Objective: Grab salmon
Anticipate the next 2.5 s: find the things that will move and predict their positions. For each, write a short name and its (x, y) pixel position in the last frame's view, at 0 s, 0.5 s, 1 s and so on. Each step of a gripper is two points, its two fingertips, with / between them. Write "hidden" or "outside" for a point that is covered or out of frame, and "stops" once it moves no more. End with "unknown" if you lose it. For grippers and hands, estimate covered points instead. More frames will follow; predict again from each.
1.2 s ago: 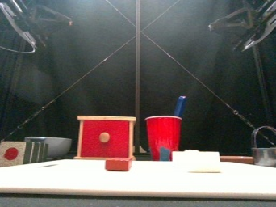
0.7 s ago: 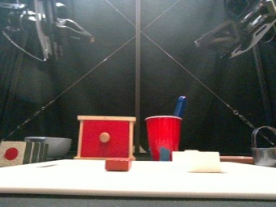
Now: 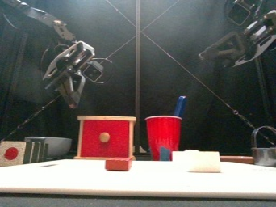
left gripper: (72, 107)/(75, 107) (75, 101)/(79, 100) (84, 118)/(101, 118) (92, 136)/(124, 136) (98, 151)/(138, 151) (100, 162)/(139, 162)
right gripper: (199, 55)/(201, 59) (201, 65)/(204, 69) (202, 69)/(204, 73) (202, 72)/(205, 76) (203, 76)/(206, 80) (205, 80)/(208, 84)

